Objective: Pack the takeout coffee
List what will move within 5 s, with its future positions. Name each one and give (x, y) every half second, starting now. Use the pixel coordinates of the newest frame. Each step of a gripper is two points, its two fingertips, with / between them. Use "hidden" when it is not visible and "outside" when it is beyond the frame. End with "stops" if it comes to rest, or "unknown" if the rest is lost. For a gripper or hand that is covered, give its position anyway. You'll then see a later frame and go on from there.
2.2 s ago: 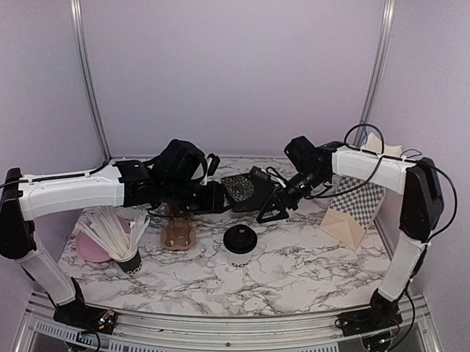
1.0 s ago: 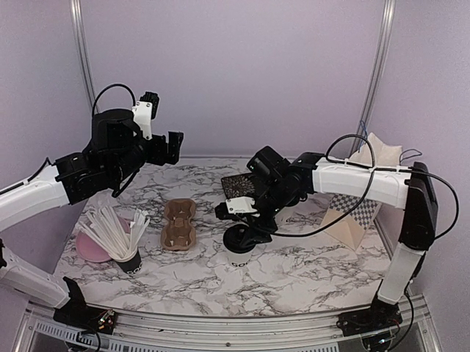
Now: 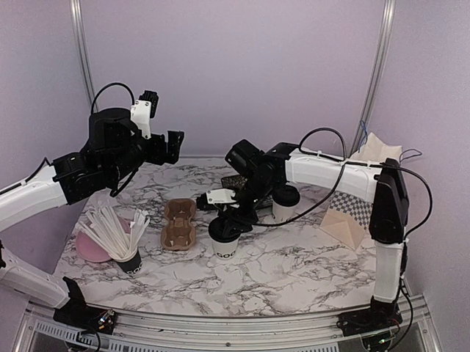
white coffee cup with black lid: (225, 238) (209, 213) (214, 203) stops
blue checkered paper bag: (360, 193) (360, 193) (360, 193) (360, 193) (360, 193) (360, 193) (358, 193) (350, 197) (331, 202) (324, 206) (321, 208)
robot's left gripper: (149, 129)/(182, 135) (149, 129)/(182, 134) (150, 129)/(183, 135) (155, 130)/(187, 137) (196, 150)/(218, 163) (205, 159)/(225, 175) (207, 161)/(227, 177) (207, 162)/(228, 179) (206, 160)/(227, 178) (202, 162)/(224, 181) (207, 164)/(228, 183)
robot's right gripper: (225, 237)/(221, 217) (208, 211)/(210, 193) (210, 200)/(219, 178) (258, 155)/(267, 128) (333, 172)/(347, 152) (353, 169)/(368, 151) (362, 180)/(369, 170) (358, 177)/(358, 177) (344, 180)/(344, 180) (316, 186)/(314, 179) (346, 118)/(349, 113)

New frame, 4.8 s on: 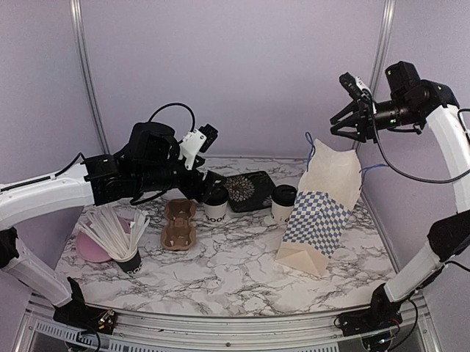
blue checkered paper bag: (321, 208) (321, 208) (316, 210) (312, 214) (310, 216) (309, 216) (307, 216) stops
brown cardboard cup carrier: (178, 224) (178, 224) (178, 224) (178, 224) (178, 224) (178, 224) (178, 224) (178, 224) (178, 224) (178, 224) (192, 242)
robot's left gripper: (204, 163)/(225, 181) (213, 168)/(233, 188) (215, 170)/(235, 190) (220, 175)/(238, 196) (263, 225)/(271, 254) (269, 206)/(289, 226) (247, 184)/(269, 198) (205, 173)/(227, 182) (182, 204)/(191, 209) (184, 229)/(188, 232) (197, 252)/(200, 257)
robot's right gripper: (331, 132)/(332, 124) (350, 143)/(355, 139) (346, 170)/(350, 165) (351, 191)/(352, 183) (351, 205)/(353, 192) (349, 205)/(349, 187) (348, 230)/(345, 209) (354, 207)/(353, 184) (354, 186)/(352, 164) (353, 190)/(351, 168) (351, 190)/(349, 169)

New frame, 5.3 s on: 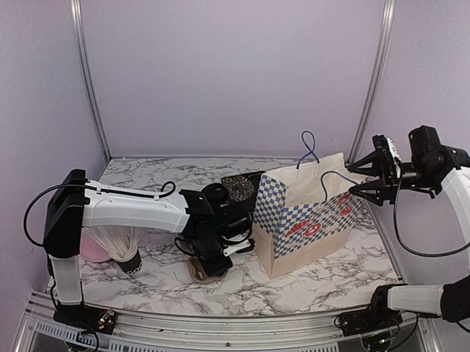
brown cardboard cup carrier: (202, 255) (213, 263) (214, 262) (214, 261) (213, 255) (212, 250) (212, 249) (212, 249) (212, 249) (212, 249) (208, 235)
robot's left gripper: (217, 268)/(220, 275) (230, 260)/(235, 269) (222, 238)/(230, 251) (216, 248)/(217, 253) (234, 263)/(234, 267) (230, 239)/(234, 247) (206, 227)/(217, 244) (205, 236)/(213, 248) (209, 244)/(214, 253) (209, 245)/(213, 252) (206, 231)/(209, 238)
robot's right gripper: (350, 190)/(349, 169) (350, 194)/(349, 173) (351, 199)/(350, 178) (351, 199)/(350, 179) (351, 199)/(350, 178) (350, 199)/(349, 178) (350, 195)/(349, 175) (352, 193)/(351, 172) (354, 187)/(352, 166) (359, 167)/(357, 146) (350, 149)/(352, 129)

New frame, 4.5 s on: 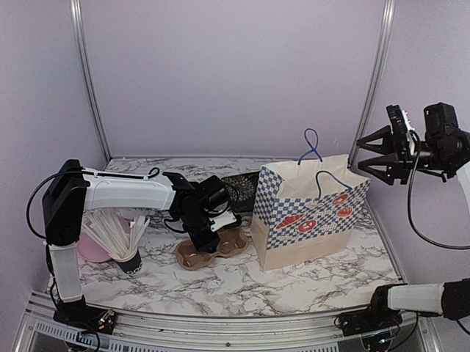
blue checkered paper bag: (306, 212) (306, 212) (306, 212) (306, 213) (296, 217) (283, 224) (272, 229) (269, 230) (267, 231) stops
brown cardboard cup carrier: (212, 249) (207, 234) (204, 229) (208, 207) (217, 181) (249, 163) (285, 173) (285, 202) (275, 211) (264, 220) (259, 232)
robot's left gripper: (209, 245)/(213, 252) (205, 230)/(209, 237) (200, 227)/(204, 234) (203, 203)/(207, 211) (207, 175)/(211, 184) (240, 152)/(243, 163) (289, 176)/(291, 187) (277, 202)/(279, 212) (263, 209)/(266, 219) (261, 216)/(265, 225) (253, 231)/(258, 239)
robot's right gripper: (358, 165)/(357, 144) (349, 150)/(351, 131) (316, 163)/(318, 146) (310, 167)/(310, 160) (302, 172)/(302, 172) (287, 178)/(287, 178) (279, 186)/(279, 186) (278, 189)/(274, 180) (296, 163)/(292, 150) (308, 162)/(304, 146) (309, 168)/(306, 152)

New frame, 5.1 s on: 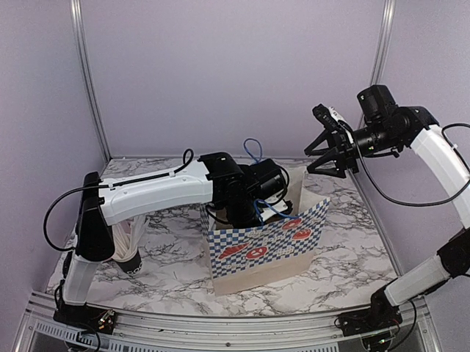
blue checkered paper bag: (263, 231) (263, 231) (263, 231) (263, 231) (266, 230) (299, 222) stops
robot's left gripper: (253, 235)/(258, 243) (252, 239)/(260, 253) (259, 172)/(270, 189) (198, 195)/(210, 209) (202, 224)/(213, 233) (247, 210)/(260, 220) (217, 178)/(242, 197) (199, 174)/(224, 190) (203, 180)/(225, 192) (205, 187)/(224, 198) (205, 187)/(223, 199)

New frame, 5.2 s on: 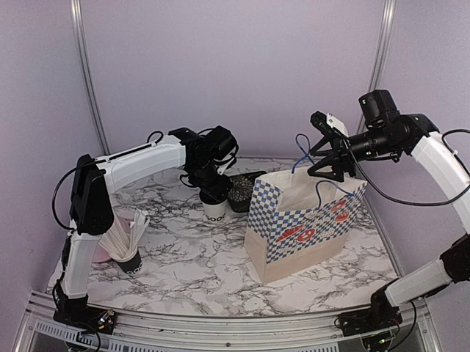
white coffee cup with black lid: (214, 203) (214, 203) (214, 206) (214, 220) (220, 253) (213, 266) stops
robot's left gripper: (205, 187)/(223, 198) (205, 185)/(224, 196) (207, 187)/(224, 197) (207, 195)/(223, 208) (216, 230)/(229, 250) (212, 244)/(223, 267) (208, 244)/(221, 270) (208, 245)/(220, 270) (209, 248)/(219, 270) stops

